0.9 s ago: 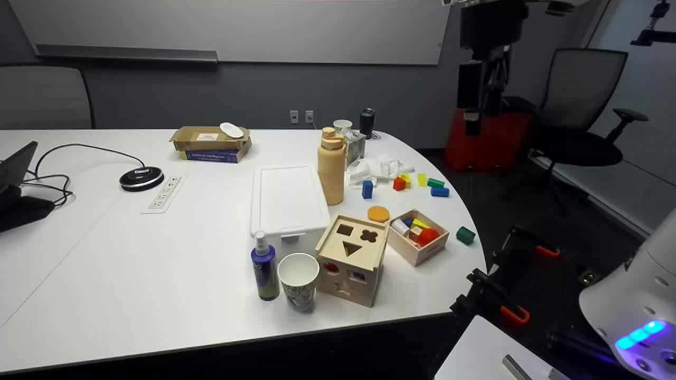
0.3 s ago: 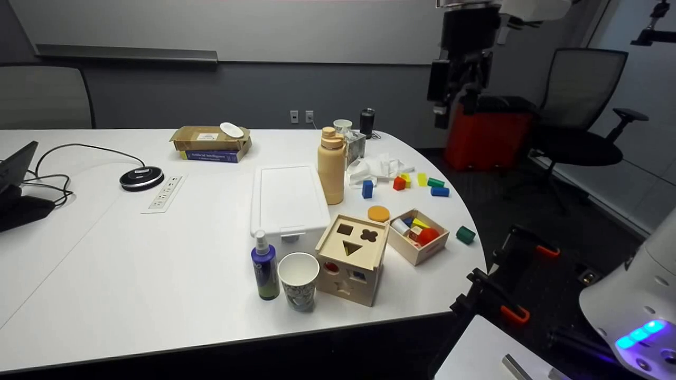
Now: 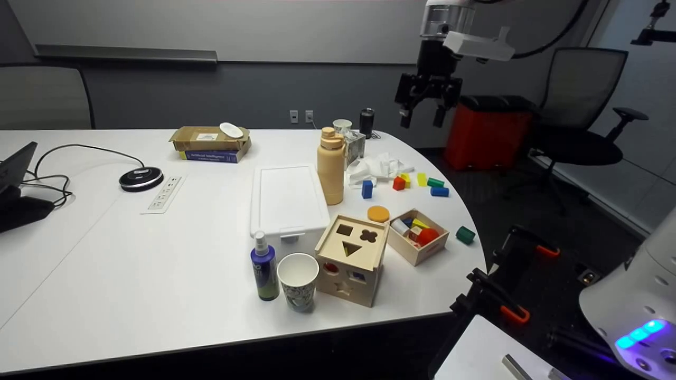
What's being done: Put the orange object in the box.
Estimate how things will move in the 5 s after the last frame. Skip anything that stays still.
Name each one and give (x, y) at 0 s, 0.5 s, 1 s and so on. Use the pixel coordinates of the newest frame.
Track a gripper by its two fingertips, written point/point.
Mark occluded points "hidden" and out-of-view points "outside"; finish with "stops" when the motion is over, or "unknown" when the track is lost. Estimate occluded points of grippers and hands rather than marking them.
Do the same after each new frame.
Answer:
orange disc: (378, 214) (378, 214) (378, 214) (378, 214) (378, 214) (376, 214) (366, 213) (372, 211) (397, 209) (423, 207) (431, 220)
gripper: (435, 126)/(406, 127) (404, 151)/(377, 148) (400, 190)/(375, 190) (395, 203)/(371, 205) (391, 212)/(368, 217) (387, 217)/(369, 222) (380, 218)/(361, 224) (370, 208)/(350, 215) (409, 199)/(388, 208) (437, 204)/(417, 215) (446, 220)/(426, 232)

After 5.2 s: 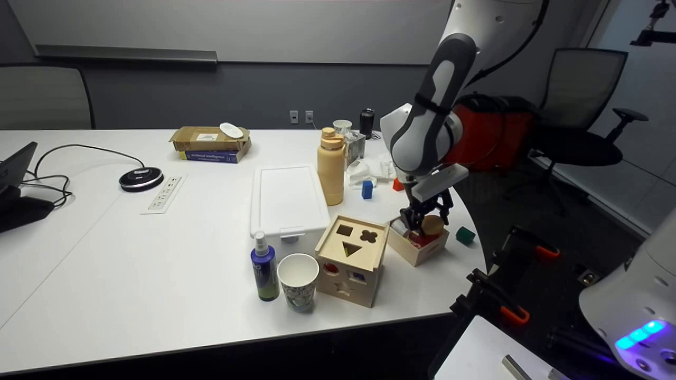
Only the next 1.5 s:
orange disc: (432, 226) (416, 229) (410, 234) (407, 240)
gripper: (444, 224)/(425, 237) (427, 229)/(404, 240) (424, 222)/(398, 234) (406, 200)/(378, 212)

